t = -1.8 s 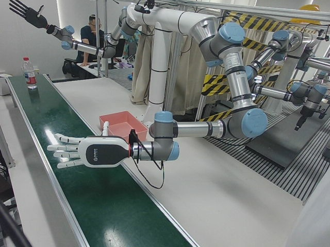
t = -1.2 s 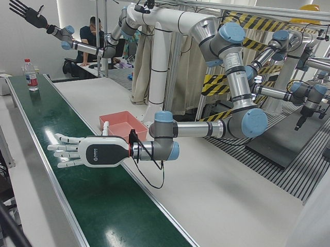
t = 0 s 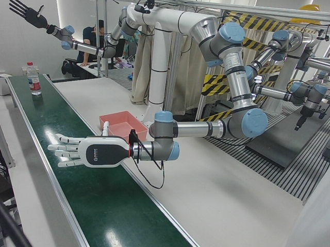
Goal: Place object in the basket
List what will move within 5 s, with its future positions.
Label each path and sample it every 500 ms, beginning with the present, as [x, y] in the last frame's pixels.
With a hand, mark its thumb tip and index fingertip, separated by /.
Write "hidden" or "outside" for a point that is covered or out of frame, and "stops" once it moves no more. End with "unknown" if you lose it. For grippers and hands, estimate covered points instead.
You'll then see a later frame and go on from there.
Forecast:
clear plastic bottle with red cap: [34, 79] [35, 81] [36, 82] [37, 84] [39, 86] [40, 87] [41, 89] [42, 91] [44, 93] [45, 95] [46, 97]

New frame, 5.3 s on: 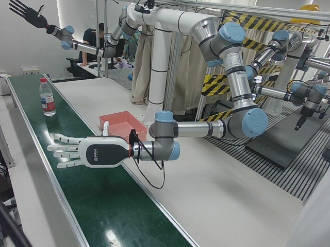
clear plastic bottle with red cap: [47, 98] [49, 100] [50, 102] [52, 104] [53, 107] [55, 109] [57, 112] [59, 115] [61, 117] [64, 120] [65, 122]
right white robot hand: [107, 122]/[56, 135] [106, 122]/[55, 135] [106, 121]/[55, 133] [102, 113]/[53, 123] [98, 109]/[50, 118] [94, 112]/[46, 122] [89, 116]/[41, 126] [88, 115]/[41, 125] [88, 114]/[41, 123] [87, 112]/[41, 120] [86, 113]/[42, 118]

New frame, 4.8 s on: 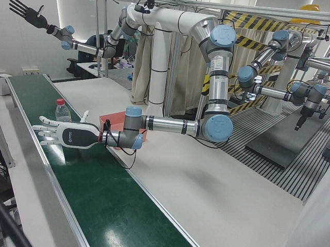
clear plastic bottle with red cap: [65, 122] [66, 123] [67, 124] [69, 124] [81, 113] [94, 103] [105, 94] [110, 93] [115, 92] [118, 105] [119, 125]
right white robot hand: [87, 112]/[40, 118] [84, 114]/[44, 117] [81, 116]/[49, 117] [79, 117]/[53, 116] [92, 104]/[65, 106] [105, 91]/[77, 95] [116, 79]/[88, 86] [119, 76]/[94, 85] [122, 74]/[99, 85] [125, 73]/[103, 83] [129, 72]/[105, 80]

